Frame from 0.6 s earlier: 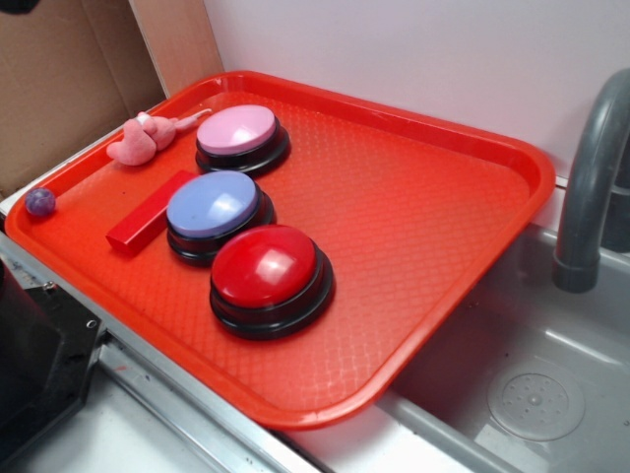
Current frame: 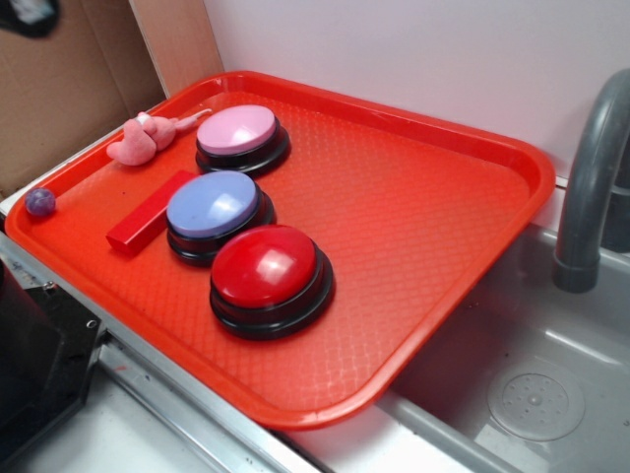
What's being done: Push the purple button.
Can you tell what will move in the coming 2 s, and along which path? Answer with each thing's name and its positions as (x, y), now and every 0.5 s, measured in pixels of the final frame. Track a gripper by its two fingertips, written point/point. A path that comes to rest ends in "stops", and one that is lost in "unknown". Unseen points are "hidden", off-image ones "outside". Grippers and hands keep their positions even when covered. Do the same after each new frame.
robot's right gripper: (27, 41)/(83, 62) (131, 120)/(183, 152) (179, 176)/(223, 209) (179, 179)/(219, 210) (156, 129)/(188, 150)

